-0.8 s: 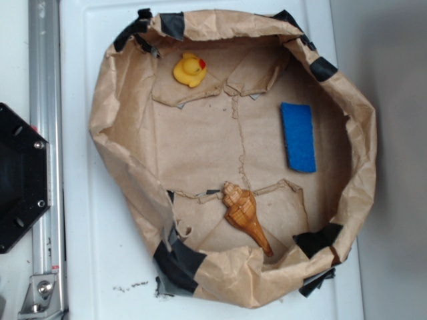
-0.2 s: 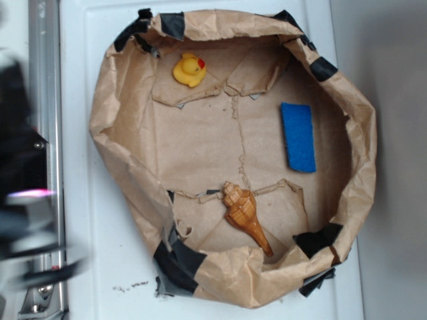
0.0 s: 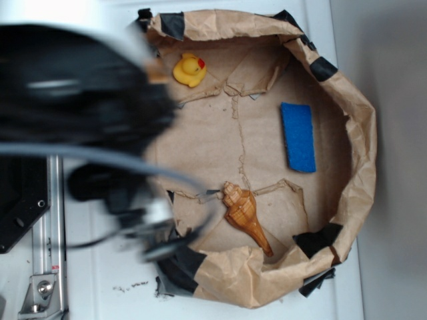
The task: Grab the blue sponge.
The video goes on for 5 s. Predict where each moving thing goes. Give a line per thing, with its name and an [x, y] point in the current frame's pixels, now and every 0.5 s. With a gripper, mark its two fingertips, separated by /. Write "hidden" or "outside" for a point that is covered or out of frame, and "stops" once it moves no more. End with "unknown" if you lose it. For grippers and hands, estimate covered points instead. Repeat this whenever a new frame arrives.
blue sponge: [298, 137] [298, 137] [298, 137] [298, 137] [298, 137] [298, 137] [298, 137] [298, 137] [297, 137] [298, 140] [288, 153]
black robot gripper: [119, 143]/[145, 203] [189, 132]/[221, 191] [232, 124]/[267, 181] [234, 119]/[271, 175] [236, 119]/[283, 168] [236, 122]/[292, 164] [237, 126]/[295, 168] [250, 124]/[313, 160] [258, 126]/[320, 156] [276, 133]/[317, 152] [270, 143]/[302, 165]

